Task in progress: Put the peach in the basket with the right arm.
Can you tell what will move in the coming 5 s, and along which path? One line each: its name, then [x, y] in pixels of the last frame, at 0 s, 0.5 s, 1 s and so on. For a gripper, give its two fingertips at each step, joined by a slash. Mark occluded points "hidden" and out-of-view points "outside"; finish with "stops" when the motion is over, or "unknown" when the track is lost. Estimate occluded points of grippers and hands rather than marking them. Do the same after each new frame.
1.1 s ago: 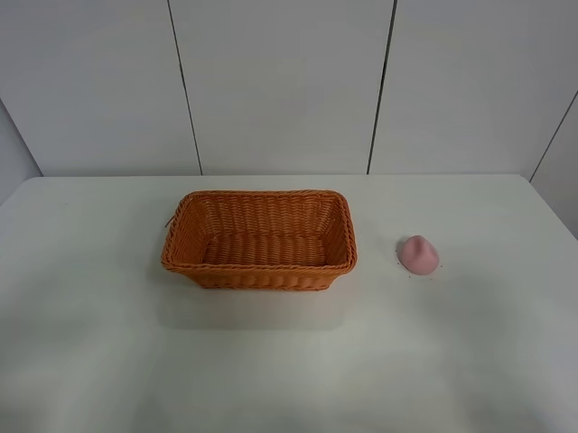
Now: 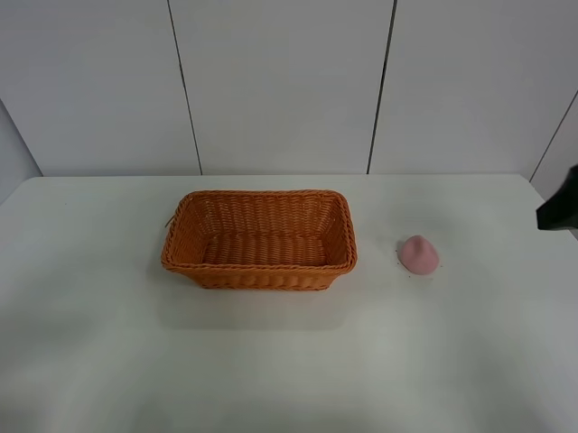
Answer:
pink peach: [419, 255] [419, 255] [419, 255] [419, 255] [419, 255] [421, 252] [422, 250] [425, 203] [428, 143] [323, 160] [272, 202]
black robot gripper: [540, 228]/[576, 230] [457, 205]/[528, 207] [437, 222]/[502, 223] [417, 239]/[476, 238] [397, 256]/[450, 253] [407, 254]/[438, 251] [416, 252]/[427, 248] [420, 207]/[426, 203] [422, 149]/[427, 144] [318, 164]/[324, 159] [267, 205]/[272, 201]

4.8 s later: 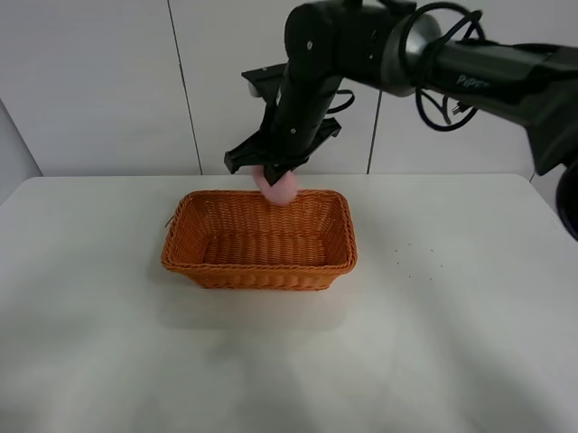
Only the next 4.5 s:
pink peach: [275, 183] [264, 240] [256, 247] stops
black robot gripper: [270, 186]/[275, 181] [259, 242]/[266, 238] [241, 230]/[285, 210] [242, 173]/[298, 151] [304, 145]/[359, 133] [382, 136]/[437, 131] [427, 147]/[489, 146] [489, 217]/[545, 218] outside outside

